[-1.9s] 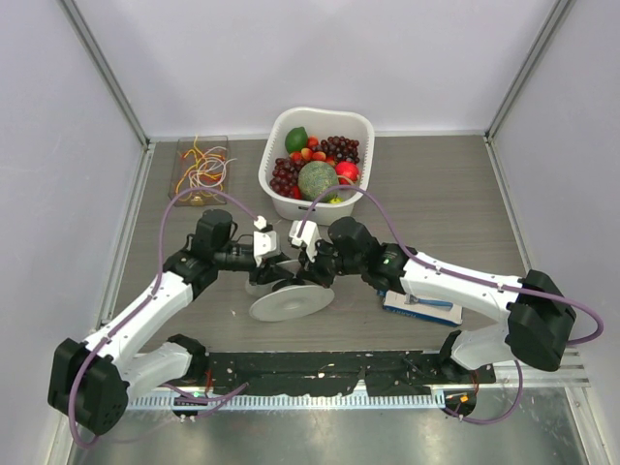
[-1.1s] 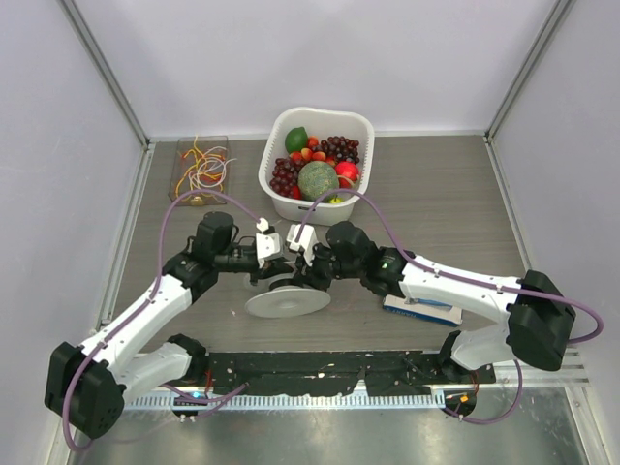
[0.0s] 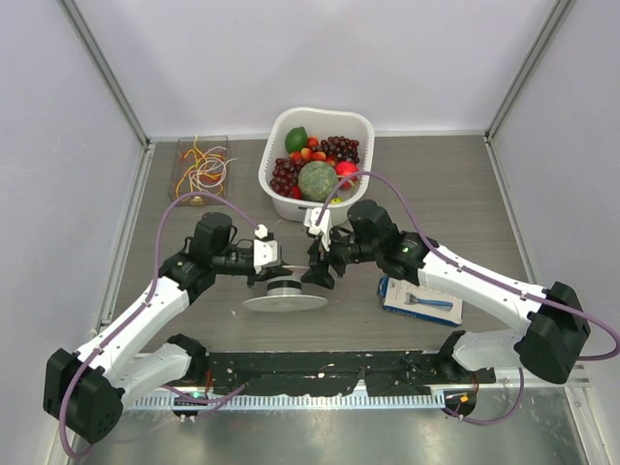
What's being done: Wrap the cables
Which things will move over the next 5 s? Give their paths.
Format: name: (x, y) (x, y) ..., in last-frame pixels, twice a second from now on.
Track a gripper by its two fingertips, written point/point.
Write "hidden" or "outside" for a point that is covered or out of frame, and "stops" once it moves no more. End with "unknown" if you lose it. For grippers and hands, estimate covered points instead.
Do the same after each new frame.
white perforated spool: (284, 287) (284, 288) (283, 293) (284, 291) (285, 288) (287, 287) (290, 286) (289, 287) (286, 279) (286, 240) (287, 200)
thin red wire: hidden hidden (307, 277) (308, 278) (309, 277) (309, 276) (310, 275) (309, 274) (306, 265) (307, 237) (310, 217)
robot's left gripper: (292, 271)/(292, 272) (292, 271)/(292, 272) (290, 270)/(290, 277) (291, 264)/(292, 282) (293, 263)/(294, 269) (294, 259)/(295, 270) (297, 267)/(297, 268) (295, 267)/(295, 267) (289, 261)/(289, 262) (282, 209)/(282, 210) (274, 168)/(274, 169)
robot's right gripper: (302, 279)/(307, 254) (297, 272)/(299, 264) (296, 272)/(296, 271) (296, 269)/(297, 269) (297, 268)/(297, 267) (297, 268)/(297, 267) (300, 266)/(300, 265) (299, 268)/(300, 262) (308, 254)/(316, 226) (350, 221)/(369, 196) (347, 246)/(361, 219)

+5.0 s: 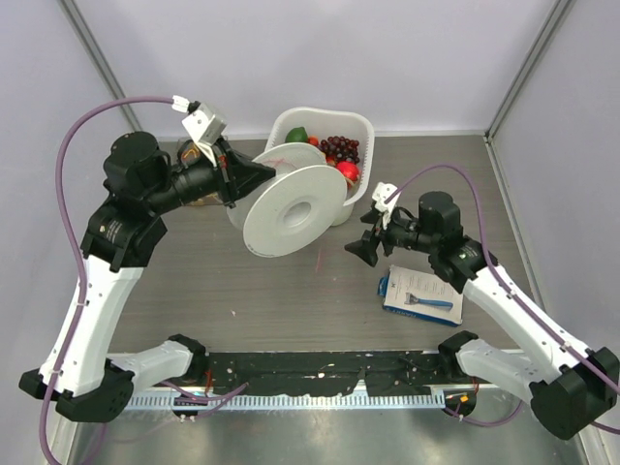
white perforated spool: (287, 200) (287, 180) (277, 159) (271, 178) (281, 218) (287, 246) (286, 266) (279, 199) (275, 148) (275, 126) (276, 118)
thin red wire: (310, 217) (308, 204) (317, 207) (297, 222) (299, 230) (305, 231) (318, 235) (304, 206) (298, 212) (301, 198) (305, 195)
robot's left gripper: (274, 168)/(274, 168) (267, 148)/(268, 148) (250, 132)/(251, 132) (248, 154)/(249, 154) (268, 198)/(269, 198) (286, 222)/(287, 223) (285, 240)/(285, 240) (263, 166)/(264, 167) (246, 115)/(246, 116) (242, 95)/(243, 96) (241, 88)/(242, 89)
robot's right gripper: (346, 247)/(360, 220) (322, 267)/(334, 242) (317, 255)/(317, 255) (309, 283)/(309, 282) (316, 265)/(315, 264) (309, 240)/(309, 239) (344, 221)/(345, 218) (350, 225)/(362, 197) (339, 244)/(354, 224) (326, 246)/(345, 234) (316, 231)/(337, 223)

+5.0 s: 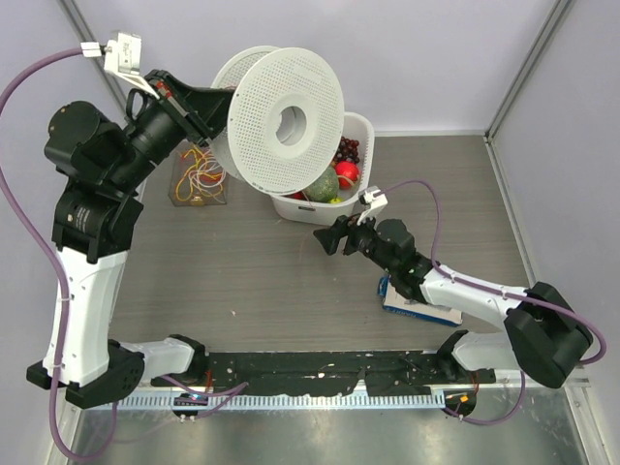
white perforated spool: (276, 119) (272, 100) (267, 85) (254, 84) (234, 108) (262, 182) (277, 224) (289, 253) (287, 242) (272, 164) (258, 148)
thin red wire: (305, 196) (304, 181) (303, 171) (299, 177) (291, 217) (284, 237) (298, 209) (302, 193) (316, 179) (323, 176) (292, 191)
robot's left gripper: (241, 89)/(242, 89) (231, 73)/(232, 73) (220, 57)/(221, 57) (206, 52)/(207, 52) (207, 100)/(208, 99) (247, 159)/(248, 159) (270, 198)/(271, 198) (287, 225)/(288, 226) (281, 215)/(281, 215) (239, 135)/(240, 135) (226, 136)/(226, 136)
robot's right gripper: (316, 232)/(337, 224) (313, 219)/(335, 213) (310, 215)/(325, 211) (315, 219)/(315, 219) (318, 274)/(318, 274) (306, 269)/(306, 268) (302, 219)/(302, 219) (329, 156)/(329, 156) (366, 144)/(366, 143) (365, 194)/(365, 194) (324, 246)/(324, 245)

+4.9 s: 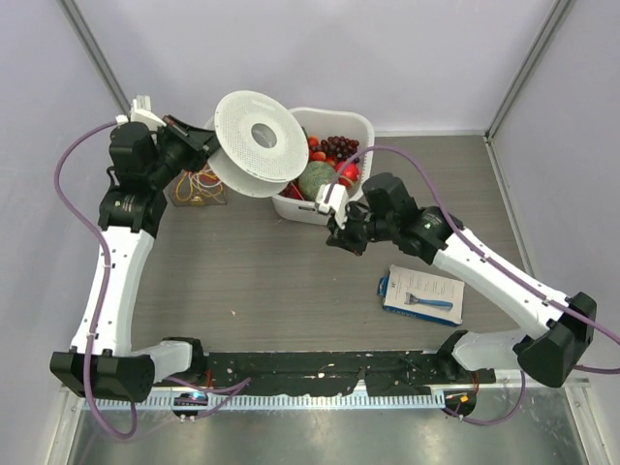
white perforated spool: (257, 144) (265, 174) (286, 209) (287, 225) (284, 229) (287, 219) (285, 210) (284, 202) (285, 201) (294, 217) (304, 237)
thin red wire: (295, 190) (271, 199) hidden hidden (282, 229) (288, 216) (294, 216) (299, 220) hidden hidden (309, 231)
robot's left gripper: (225, 134)/(225, 133) (240, 158)/(241, 158) (269, 186)/(270, 185) (279, 198)/(279, 198) (279, 202)/(280, 203) (281, 199)/(282, 199) (275, 189)/(276, 190) (269, 184)/(270, 184) (274, 184)/(275, 185) (289, 205)/(289, 206) (305, 222)/(305, 223)
robot's right gripper: (329, 242)/(329, 241) (297, 233)/(297, 233) (298, 206)/(298, 206) (299, 198)/(299, 198) (302, 216)/(302, 216) (301, 217)/(301, 217) (298, 219)/(298, 219) (285, 219)/(285, 218) (289, 206)/(289, 206) (305, 205)/(305, 205) (325, 224)/(325, 224)

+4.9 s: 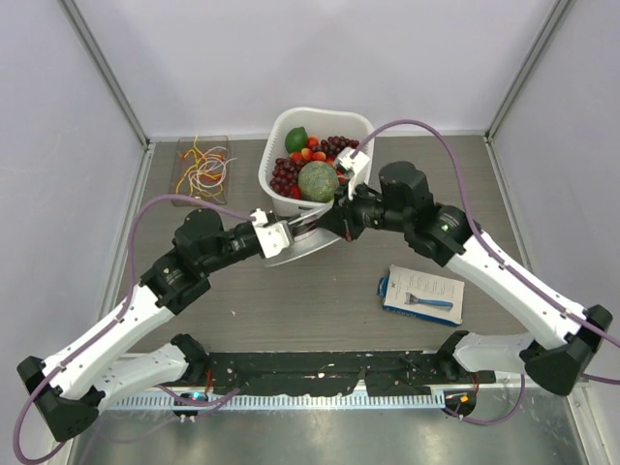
white perforated spool: (301, 233) (312, 249) (319, 257) (318, 256) (313, 266) (310, 277) (308, 276) (306, 271) (307, 269) (306, 266) (304, 265)
thin red wire: (306, 228) (317, 241) (323, 248) (324, 249) (323, 260) (323, 274) hidden hidden hidden hidden hidden
robot's left gripper: (301, 217)/(301, 219) (313, 232)/(313, 233) (317, 237)/(317, 238) (317, 237)/(317, 238) (313, 250)/(313, 251) (311, 264)/(311, 265) (310, 277)/(310, 278) (308, 278)/(308, 279) (309, 279)/(309, 281) (308, 276)/(308, 281) (305, 275)/(304, 293)
robot's right gripper: (320, 220)/(320, 220) (336, 231)/(336, 231) (342, 242)/(342, 242) (343, 244)/(343, 243) (336, 258)/(336, 258) (333, 267)/(333, 267) (327, 274)/(327, 274) (324, 271)/(324, 271) (336, 271)/(336, 267) (346, 275)/(345, 267) (347, 276)/(345, 260)

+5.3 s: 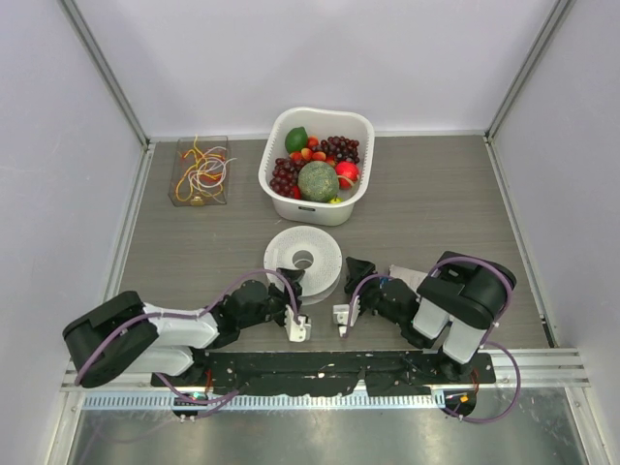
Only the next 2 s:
robot's left gripper: (304, 273)/(301, 301) (301, 290)/(294, 322) (298, 295)/(289, 330) (289, 244)/(301, 282) (228, 218)/(258, 226)
robot's right gripper: (348, 277)/(346, 259) (346, 272)/(348, 251) (366, 283)/(372, 258) (368, 249)/(385, 219) (421, 209)/(453, 203)

